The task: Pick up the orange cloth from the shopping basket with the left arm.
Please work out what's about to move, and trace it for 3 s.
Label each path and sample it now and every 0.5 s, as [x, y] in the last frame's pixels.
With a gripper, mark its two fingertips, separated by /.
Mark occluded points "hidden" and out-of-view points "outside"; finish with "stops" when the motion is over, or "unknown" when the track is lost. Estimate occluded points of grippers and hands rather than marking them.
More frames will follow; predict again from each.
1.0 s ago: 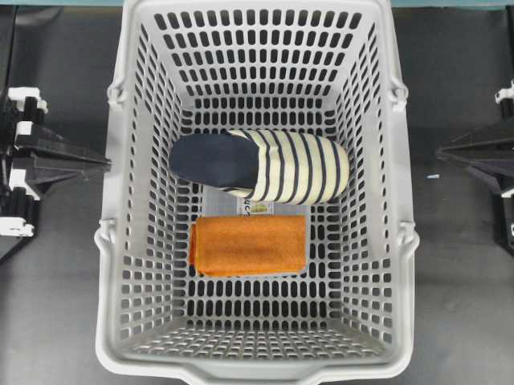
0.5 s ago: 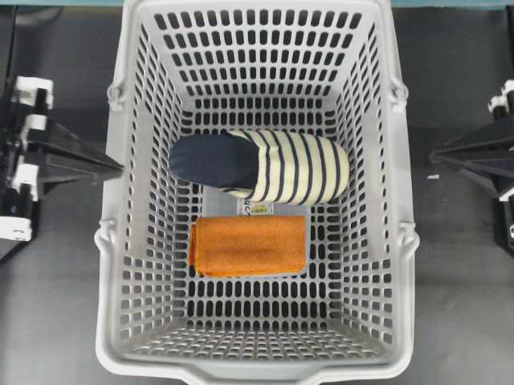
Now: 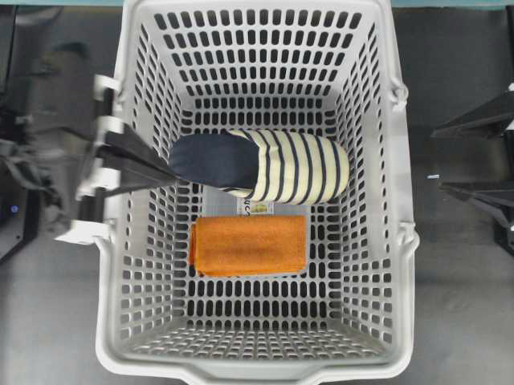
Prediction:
orange cloth: [248, 245] [248, 245] [248, 245] [248, 245] [246, 245] [243, 247] [241, 217]
robot's left gripper: [182, 169]/[181, 176] [241, 167]/[241, 218] [264, 196]/[266, 260] [264, 217]/[265, 275] [257, 225]/[258, 271] [261, 234]/[261, 247] [261, 194]/[262, 210]
robot's right gripper: [460, 189]/[452, 119] [467, 188]/[459, 120] [469, 186]/[460, 118] stops

